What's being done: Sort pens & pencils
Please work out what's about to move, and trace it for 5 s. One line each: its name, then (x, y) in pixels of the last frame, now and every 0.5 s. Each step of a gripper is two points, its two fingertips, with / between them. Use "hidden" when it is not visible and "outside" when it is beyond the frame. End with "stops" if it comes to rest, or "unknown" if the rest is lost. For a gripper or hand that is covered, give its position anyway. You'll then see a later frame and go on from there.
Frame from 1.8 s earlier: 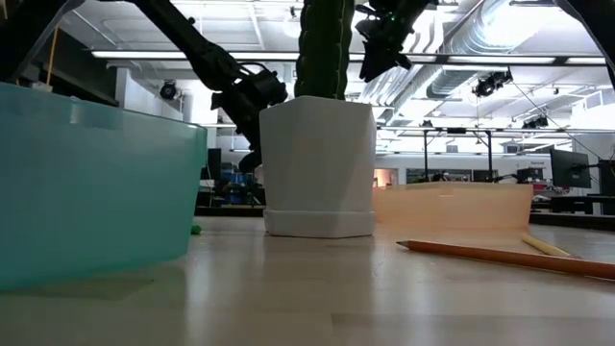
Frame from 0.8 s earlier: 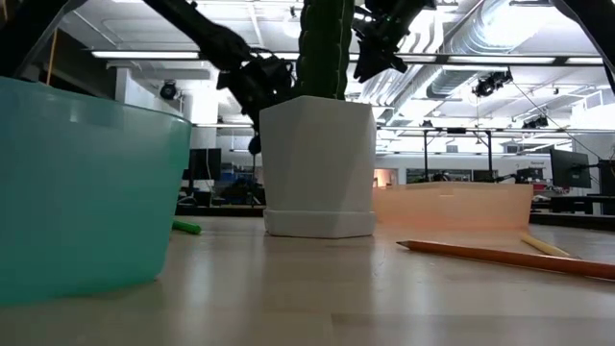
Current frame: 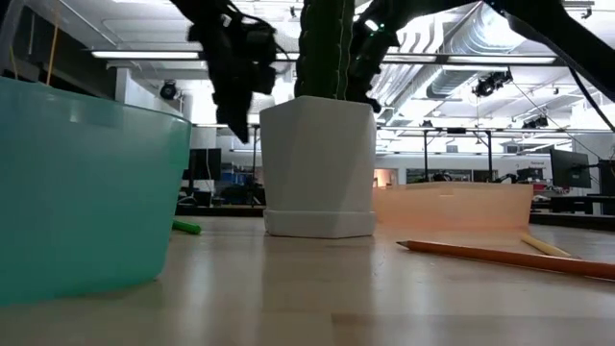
robot's left gripper: (244, 140)/(244, 140) (235, 106)/(235, 106) (220, 121)/(220, 121) stops
robot's right gripper: (332, 118)/(336, 122) (307, 138)/(312, 143) (295, 163)/(301, 167) (294, 187)/(300, 191) (292, 200)/(298, 204) (292, 201)/(299, 204) (289, 199)/(295, 203) (287, 196)/(287, 196) (287, 192)/(287, 193) stops

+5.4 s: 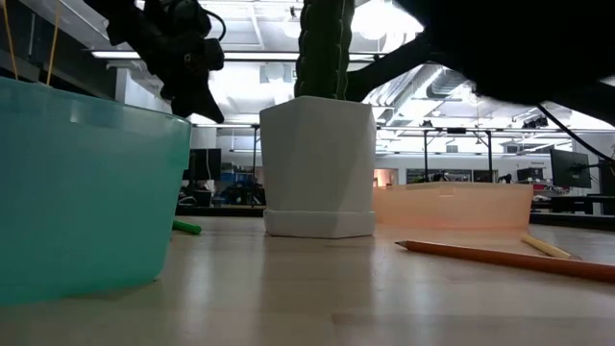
robot's right gripper: (278, 186)/(278, 186) (265, 171)/(265, 171) (277, 187)/(277, 187) (295, 198)/(295, 198) (298, 206)/(298, 206) (301, 212)/(301, 212) (316, 213)/(316, 213) (328, 213)/(328, 213) (325, 208)/(329, 210) (330, 212)/(337, 214) (332, 212)/(340, 214)

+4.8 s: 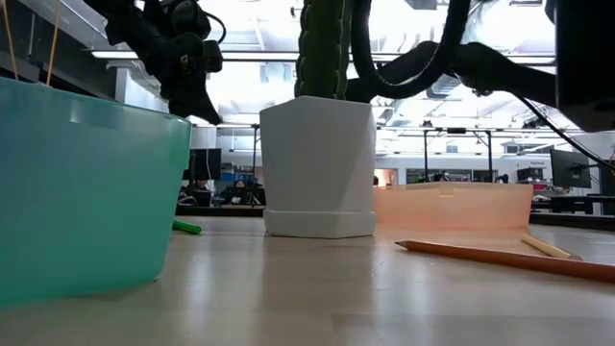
robot's right gripper: (334, 213)/(342, 214) (328, 211)/(336, 213) (326, 211)/(334, 213) (335, 216)/(342, 217) (341, 217)/(348, 218) (345, 218)/(347, 218) (345, 218)/(346, 218) (336, 208)/(337, 209) (331, 197)/(333, 197) (327, 171)/(328, 172) (341, 149)/(342, 149)

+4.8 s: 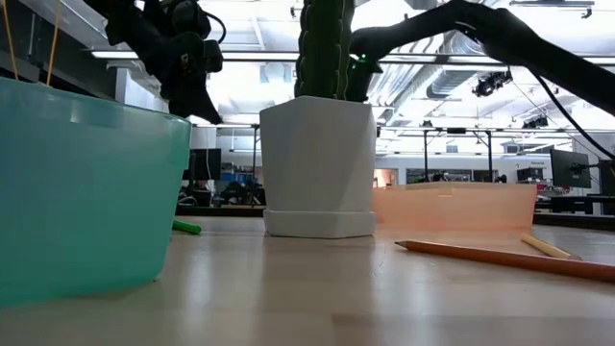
yellow pencil: hidden hidden hidden (375, 91) (399, 60) (423, 29) (443, 38) (450, 94) (450, 146) (441, 193) (433, 215)
robot's right gripper: (332, 155)/(333, 156) (357, 146)/(358, 147) (355, 136)/(356, 136) (367, 98)/(368, 99) (395, 61)/(397, 62) (416, 26)/(417, 27) (442, 37)/(444, 37) (443, 91)/(445, 92) (439, 145)/(441, 145) (438, 182)/(440, 182) (436, 200)/(438, 201)

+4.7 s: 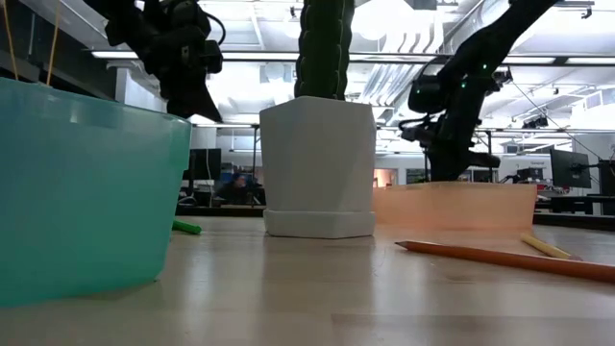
yellow pencil: (437, 211) (430, 217) (422, 223) stops
robot's left gripper: (218, 119)/(218, 119) (218, 119)/(218, 119) (218, 119)/(218, 119) (221, 122)/(221, 122) (204, 126)/(204, 126) (170, 124)/(170, 124) (158, 155)/(158, 155) (164, 170)/(157, 169) (179, 178)/(164, 176) (184, 204)/(173, 204) (181, 205)/(169, 204)
robot's right gripper: (436, 193)/(438, 193) (436, 201)/(438, 201) (425, 197)/(435, 200) (389, 161)/(396, 166) (370, 122)/(377, 127) (367, 97)/(372, 103) (367, 76)/(373, 83) (378, 68)/(384, 75) (401, 51)/(407, 59) (409, 36)/(415, 43) (409, 37)/(416, 44)

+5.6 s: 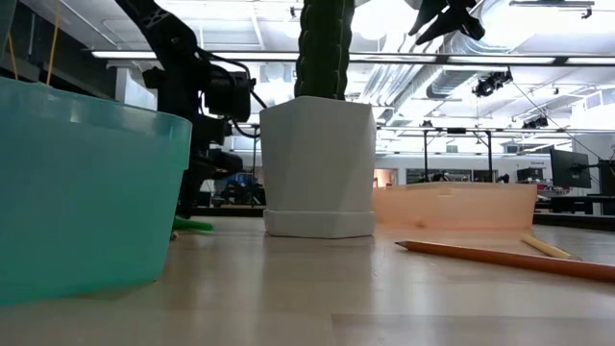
green pen: (187, 224) (191, 224) (194, 225) (200, 219) (211, 205) (220, 187) (227, 154) (256, 99) (281, 53) (290, 40) (301, 40)
robot's left gripper: (186, 217)/(175, 216) (184, 221)/(173, 220) (180, 226)/(169, 226) (178, 225)/(172, 225) (180, 213)/(173, 213) (203, 190)/(198, 191) (215, 158)/(211, 158) (242, 119)/(240, 119) (273, 59)/(273, 59) (285, 47)/(286, 45) (297, 49)/(297, 47)
robot's right gripper: (410, 37)/(416, 45) (410, 38)/(416, 45) (410, 38)/(417, 46) (410, 38)/(417, 46) (410, 38)/(417, 46) (410, 39)/(417, 46) (410, 39)/(416, 46) (406, 35)/(412, 42) (380, 29)/(384, 38) (361, 0)/(362, 12) (349, 14)/(349, 25)

